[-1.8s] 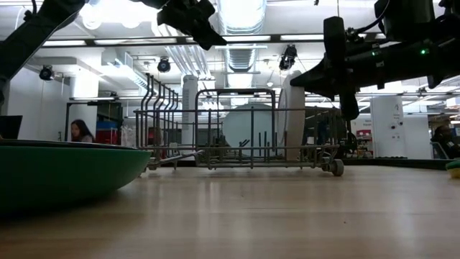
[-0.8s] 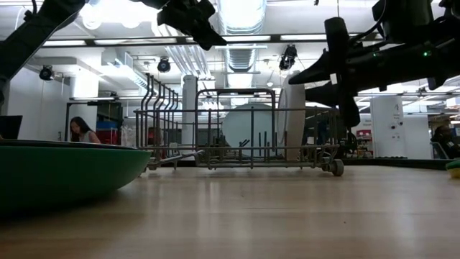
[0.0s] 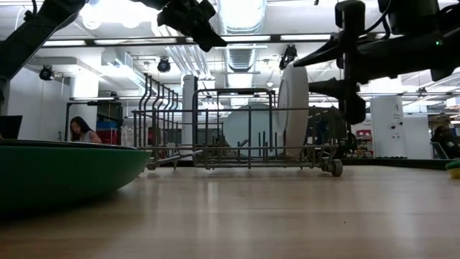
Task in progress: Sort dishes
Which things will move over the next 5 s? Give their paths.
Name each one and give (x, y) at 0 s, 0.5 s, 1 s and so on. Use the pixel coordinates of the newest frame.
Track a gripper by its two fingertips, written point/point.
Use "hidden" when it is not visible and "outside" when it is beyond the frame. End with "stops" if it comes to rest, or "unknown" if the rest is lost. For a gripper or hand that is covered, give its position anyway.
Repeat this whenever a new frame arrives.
robot's left gripper: (227, 43)/(227, 43) (227, 43)/(227, 43) (225, 40)/(225, 40) (216, 10)/(216, 10) outside outside outside outside outside outside outside
robot's right gripper: (293, 66)/(295, 86) (304, 65)/(308, 85) (323, 45)/(325, 69) (361, 8)/(354, 35) (387, 19)/(377, 47) (384, 14)/(372, 36) (375, 15)/(364, 34) (358, 13)/(347, 26) (268, 11)/(263, 20) (174, 51)/(176, 59) (128, 95)/(137, 100)

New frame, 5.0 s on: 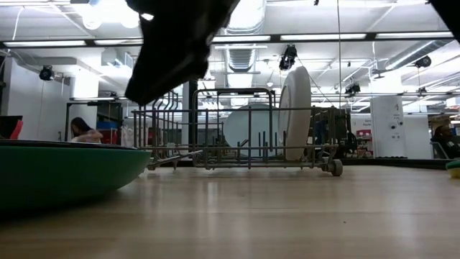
dark teal flower plate: (25, 157) (31, 151) (37, 145) (35, 150) (36, 149) (40, 138) (40, 126) (39, 115) (37, 104) (36, 96) (37, 93)
robot's right gripper: (128, 95)/(137, 100) (120, 138)/(134, 141) (118, 146)/(128, 150) (121, 141)/(121, 141) (124, 118)/(124, 118) (201, 102)/(202, 102) (208, 81)/(208, 81) (172, 87)/(186, 94) (108, 83)/(161, 113) (81, 112)/(124, 140) (110, 106)/(117, 111)

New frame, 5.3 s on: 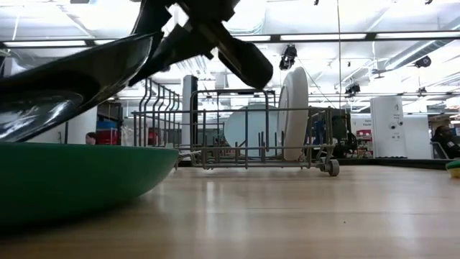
dark teal flower plate: (40, 92) (49, 64) (57, 36) (81, 9) (144, 0) (197, 2) (230, 16) (243, 43) (251, 67) (255, 88) (253, 99)
robot's left gripper: outside outside outside outside outside outside outside (27, 41)/(27, 41) (58, 52)/(58, 52) stops
robot's right gripper: (120, 72)/(122, 74) (123, 32)/(124, 33) (125, 1)/(126, 2) outside outside outside outside (238, 12)/(238, 12) (245, 34)/(245, 34) (247, 55)/(246, 54) (246, 72)/(245, 71)

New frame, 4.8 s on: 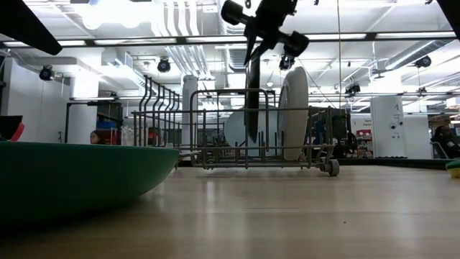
dark teal flower plate: (253, 95) (253, 104) (252, 110) (251, 111) (251, 112) stops
robot's right gripper: (246, 65)/(246, 65) (245, 78)/(245, 78) (245, 79)/(244, 79) (244, 85)/(243, 85) (245, 86)/(243, 86) (248, 88)/(240, 84) (248, 88)/(239, 84) stops

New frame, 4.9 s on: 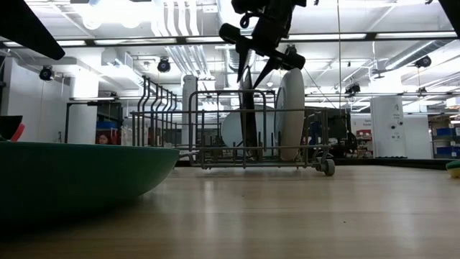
large green plate: (47, 181) (47, 181) (47, 181) (47, 181) (47, 181) (47, 181) (47, 181) (46, 175) (46, 155) (52, 176) (59, 179)
robot's left gripper: (62, 59)/(62, 59) (62, 58)/(62, 58) (61, 58)/(61, 58) (53, 49)/(53, 49) outside outside outside outside outside outside outside
robot's right gripper: (251, 90)/(237, 84) (251, 86)/(237, 80) (254, 74)/(241, 67) (257, 8)/(254, 1) outside outside outside (95, 64)/(130, 87) (104, 114)/(153, 137) (109, 138)/(164, 160) (83, 170)/(139, 191)

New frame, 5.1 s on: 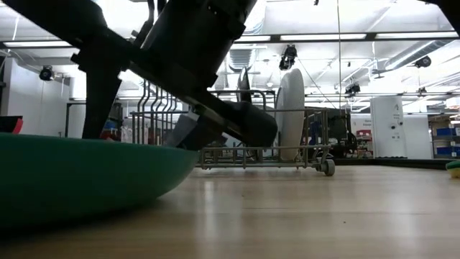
large green plate: (60, 180) (57, 179) (49, 152) (54, 165) (59, 179) (67, 178) (68, 179) (53, 156) (52, 147) (63, 150) (70, 168)
patterned plate with orange rim: hidden hidden hidden hidden hidden hidden hidden (45, 134) (43, 118) (59, 115) (68, 112)
robot's right gripper: (82, 169)/(136, 189) (116, 189)/(135, 195) (127, 166)/(128, 166) (145, 166)/(145, 167) (136, 169)/(146, 172) (104, 172)/(145, 190) (59, 166)/(97, 196) (65, 167)/(78, 178) (73, 141)/(78, 146) (100, 126)/(103, 128) (109, 94)/(112, 97)

